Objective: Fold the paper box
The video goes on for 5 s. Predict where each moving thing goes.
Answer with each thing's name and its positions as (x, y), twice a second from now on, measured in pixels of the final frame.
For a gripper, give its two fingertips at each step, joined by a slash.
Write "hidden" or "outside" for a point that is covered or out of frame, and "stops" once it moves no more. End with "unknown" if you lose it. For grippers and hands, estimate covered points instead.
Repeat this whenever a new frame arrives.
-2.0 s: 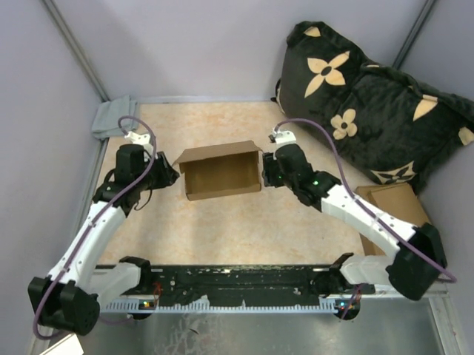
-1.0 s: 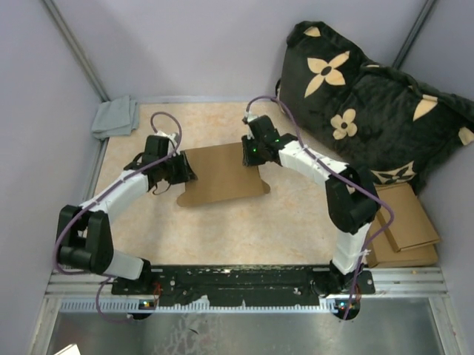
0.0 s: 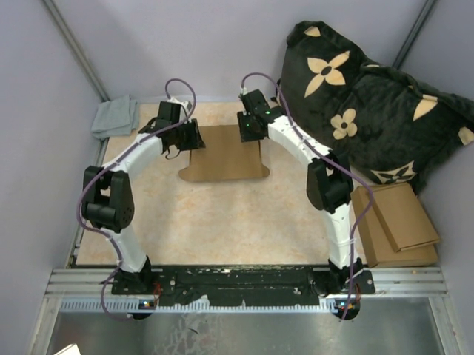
robot's left gripper: (197, 147)/(204, 146) (174, 159)/(194, 155) (178, 166)/(187, 163) (174, 171)/(192, 167) (183, 174)/(201, 171) (187, 176)/(204, 173) (188, 179)/(205, 177) (189, 179)/(205, 177) (188, 181)/(205, 179) stops
robot's right gripper: (243, 140)/(250, 139) (253, 162)/(274, 160) (253, 166)/(275, 165) (247, 166)/(268, 167) (245, 169)/(265, 169) (240, 175)/(261, 173) (240, 174)/(261, 173) (239, 170)/(263, 170) (242, 173)/(266, 172) (242, 183)/(265, 182) (246, 179)/(270, 177)

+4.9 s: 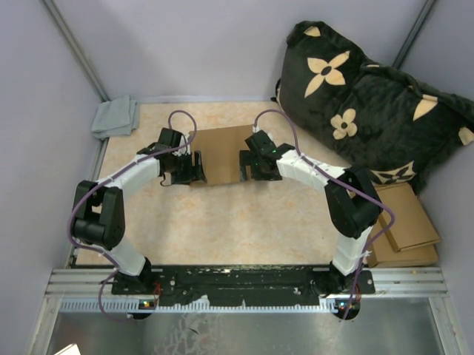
robot's left gripper: (190, 183)/(206, 181) (189, 181)/(205, 179) (191, 180)/(206, 178) (193, 182)/(206, 180) (193, 180)/(205, 178) (192, 182)/(204, 180) (192, 183)/(204, 181) (191, 184)/(203, 182) (189, 186)/(200, 184) (185, 183)/(196, 181) (194, 142)/(205, 140)
robot's right gripper: (244, 179)/(268, 178) (243, 171)/(267, 169) (242, 172)/(264, 169) (243, 175)/(264, 173) (244, 175)/(266, 173) (242, 170)/(264, 169) (243, 174)/(265, 173) (242, 172)/(264, 171) (241, 174)/(262, 172) (245, 174)/(268, 173) (261, 166)/(262, 166)

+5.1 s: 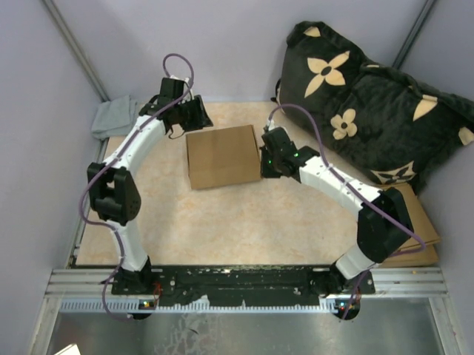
brown cardboard box: (223, 157) (223, 157) (221, 155) (220, 160) (218, 170) (215, 183) (213, 192) (213, 194) (213, 195) stops
robot's left gripper: (203, 127)/(212, 124) (218, 116)/(226, 113) (223, 117)/(229, 115) (230, 130)/(230, 130) (230, 141)/(230, 141) (233, 157)/(233, 157) (227, 166)/(228, 166) (220, 165)/(221, 165) (222, 171)/(222, 171) (222, 174)/(222, 174) (224, 163)/(224, 163)
robot's right gripper: (263, 173)/(263, 173) (261, 183)/(261, 183) (255, 183)/(256, 183) (254, 176)/(254, 176) (255, 185)/(255, 185) (229, 202)/(229, 202) (203, 213)/(203, 213) (189, 239)/(189, 239) (188, 217)/(188, 217) (195, 221)/(196, 221) (229, 229)/(229, 228)

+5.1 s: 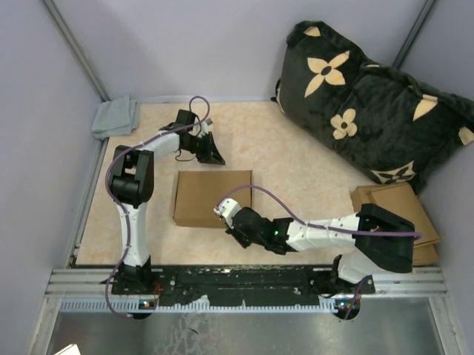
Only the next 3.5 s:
brown cardboard box: (213, 199) (213, 199) (209, 187) (221, 194) (233, 191) (233, 191) (233, 192) (227, 195)
robot's left gripper: (224, 163)/(224, 163) (238, 164)/(238, 164) (240, 165)/(240, 165) (234, 165)/(240, 164) (224, 150)/(238, 146) (196, 154)/(213, 149) (183, 194)/(199, 187) (189, 187)/(204, 181)
robot's right gripper: (234, 232)/(234, 232) (240, 233)/(240, 232) (236, 209)/(236, 209) (254, 208)/(256, 207) (247, 195)/(258, 189) (258, 163)/(275, 160) (275, 176)/(289, 175) (269, 194)/(282, 192)

